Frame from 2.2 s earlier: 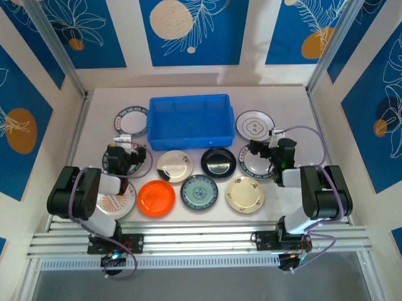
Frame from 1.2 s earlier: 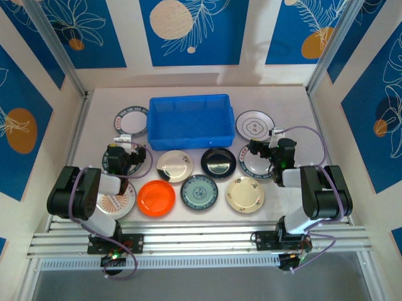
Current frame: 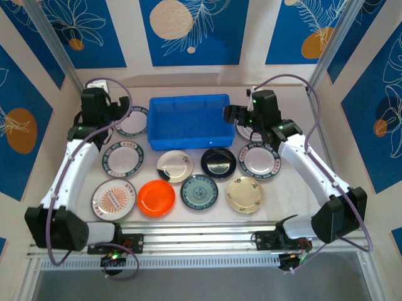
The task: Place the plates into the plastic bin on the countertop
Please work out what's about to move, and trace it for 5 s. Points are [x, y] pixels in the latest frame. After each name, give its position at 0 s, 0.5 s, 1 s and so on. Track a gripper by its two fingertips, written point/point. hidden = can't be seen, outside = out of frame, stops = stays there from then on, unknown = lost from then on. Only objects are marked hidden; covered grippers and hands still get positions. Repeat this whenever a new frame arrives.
white plate with green lettered rim: [133, 122] [133, 122] [133, 122] [133, 122] [133, 122] [133, 121] [128, 113] [115, 98] [149, 84] [190, 95] [193, 101]
robot's left gripper: [97, 106]/[122, 101] [99, 117]/[115, 108] [106, 120]/[114, 114] [109, 129]/[116, 123] [115, 130]/[119, 125] [116, 129]/[118, 127] [117, 126]/[117, 125] [97, 100]/[97, 100] [132, 84]/[133, 84] [169, 89]/[169, 89] [170, 99]/[175, 95]
robot's right gripper: [229, 111]/[252, 113] [206, 115]/[227, 117] [200, 112]/[221, 114] [200, 114]/[219, 116] [200, 114]/[220, 116] [202, 114]/[221, 117] [202, 114]/[221, 118] [198, 112]/[217, 115] [197, 100]/[211, 105] [210, 96]/[222, 103] [212, 101]/[212, 101]

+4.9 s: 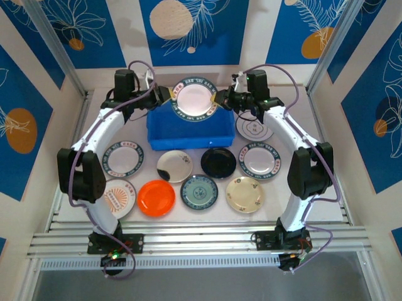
white plate with green lettered rim: [195, 99] [185, 109] [177, 118] [175, 123] [175, 125] stops
robot's left gripper: [173, 96]/[174, 95] [146, 110]/[165, 105] [148, 111]/[166, 108] [150, 119]/[168, 115] [152, 121]/[170, 118] [145, 126]/[164, 124] [149, 154]/[166, 154] [165, 177]/[181, 181] [157, 174]/[171, 176] [152, 170]/[162, 168] [157, 169]/[163, 168]
robot's right gripper: [212, 99]/[213, 100] [203, 110]/[204, 111] [191, 116]/[191, 117] [189, 120]/[190, 120] [186, 116]/[193, 119] [189, 108]/[199, 111] [200, 117]/[209, 118] [220, 169]/[228, 170] [209, 175]/[217, 175] [205, 168]/[212, 169] [206, 166]/[212, 167]

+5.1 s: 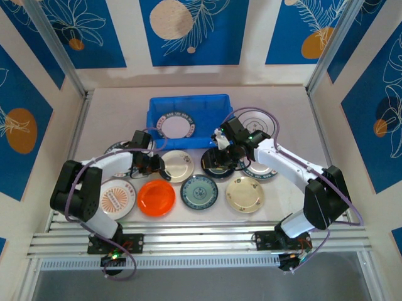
cream plate with dark patch: [177, 166] [177, 158] [177, 147] [186, 127] [194, 119] [201, 119] [207, 119] [208, 120] stops
robot's left gripper: [158, 170]/[162, 168] [161, 168]/[161, 168] [157, 147]/[157, 146] [166, 131]/[166, 131] [179, 115]/[179, 115] [192, 114]/[193, 114] [193, 121]/[194, 121] [194, 123]/[198, 122] [187, 122]/[202, 118] [180, 101]/[199, 98] [180, 108]/[198, 104]
robot's right gripper: [206, 166]/[212, 167] [206, 164]/[212, 165] [207, 150]/[214, 151] [217, 131]/[224, 134] [222, 117]/[229, 121] [233, 108]/[240, 113] [236, 110]/[243, 115] [236, 113]/[243, 119] [237, 115]/[244, 120] [240, 113]/[247, 118] [260, 107]/[268, 113]

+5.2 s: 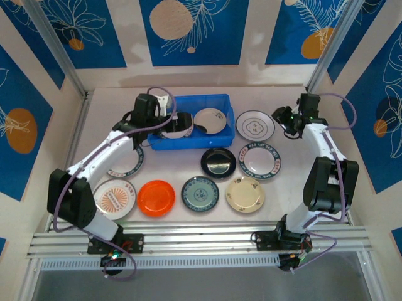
white plate with thin dark rim: [255, 126] [255, 126] [255, 126] [255, 126] [252, 119] [247, 108] [242, 97] [219, 105] [197, 114] [193, 111] [190, 109]
robot's left gripper: [173, 123]/[191, 120] [176, 142]/[191, 137] [178, 139]/[192, 135] [178, 139]/[192, 135] [178, 141]/[192, 136] [177, 133]/[192, 128] [180, 121]/[191, 116] [183, 112]/[189, 107] [181, 113]/[182, 113] [181, 114]/[181, 113] [156, 121]/[168, 111]
robot's right gripper: [275, 116]/[281, 122] [274, 131]/[279, 137] [272, 131]/[276, 136] [267, 133]/[270, 137] [267, 132]/[267, 133] [281, 123]/[282, 124] [258, 105]/[259, 105] [224, 116]/[224, 116] [215, 110]/[219, 112] [208, 109]/[210, 110] [206, 106]/[206, 106]

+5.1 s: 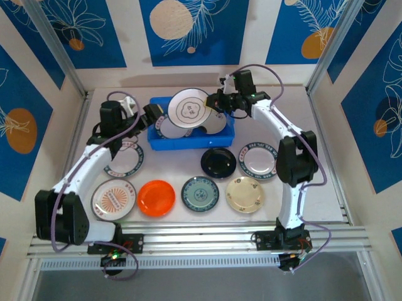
white plate with thin dark rim: [190, 108] [180, 116] [175, 120] [175, 121] [176, 123] stops
robot's left gripper: [148, 121]/[160, 111] [138, 124]/[151, 114] [139, 127]/[152, 117] [140, 128]/[153, 119] [142, 130]/[156, 120] [144, 130]/[158, 121] [144, 132]/[158, 124] [142, 136]/[157, 129] [139, 154]/[154, 147] [141, 159]/[154, 151] [142, 162]/[155, 154]
robot's right gripper: [205, 105]/[205, 105] [193, 112]/[194, 112] [188, 116]/[189, 116] [185, 116]/[188, 118] [184, 115]/[193, 118] [184, 121]/[194, 122] [183, 121]/[195, 122] [188, 110]/[198, 109] [171, 148]/[179, 144] [166, 177]/[175, 173] [166, 180]/[174, 177]

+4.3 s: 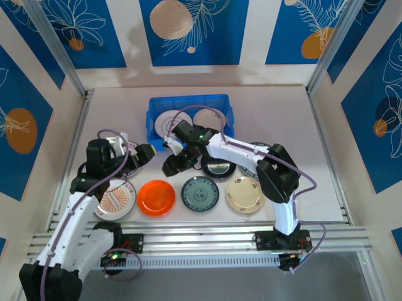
orange plate: [156, 198] [156, 198] [156, 198] [156, 198] [154, 199] [155, 195] [164, 170] [169, 147] [173, 139] [181, 126] [196, 116]
robot's left gripper: [141, 158]/[154, 150] [142, 161]/[155, 153] [142, 162]/[155, 154] [143, 163]/[156, 155] [143, 165]/[156, 156] [143, 165]/[157, 156] [141, 153]/[156, 146] [146, 148]/[156, 142] [157, 138]/[157, 138] [165, 129]/[165, 129] [185, 110]/[185, 109]
robot's right gripper: [167, 174]/[174, 170] [166, 180]/[174, 176] [169, 185]/[175, 183] [167, 188]/[173, 185] [167, 191]/[171, 190] [171, 189]/[171, 189] [181, 163]/[181, 163] [191, 142]/[191, 142] [191, 138]/[191, 139] [201, 126]/[210, 130] [239, 117]/[248, 123]

